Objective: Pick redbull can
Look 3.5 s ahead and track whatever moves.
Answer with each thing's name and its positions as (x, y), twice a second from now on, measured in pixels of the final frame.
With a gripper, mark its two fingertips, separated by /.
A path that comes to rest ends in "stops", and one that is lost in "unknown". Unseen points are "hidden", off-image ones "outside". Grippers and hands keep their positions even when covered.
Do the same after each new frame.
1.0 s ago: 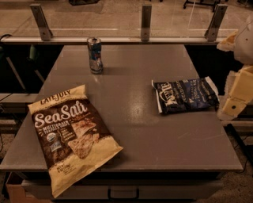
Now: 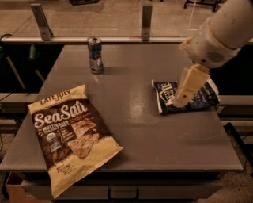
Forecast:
robot gripper: (178, 105)/(177, 96) (141, 92)/(142, 83) (108, 82)/(111, 74) (97, 76)/(101, 68) (86, 70)/(91, 62) (80, 65)/(85, 57) (83, 64)/(89, 54) (89, 63)/(93, 56)

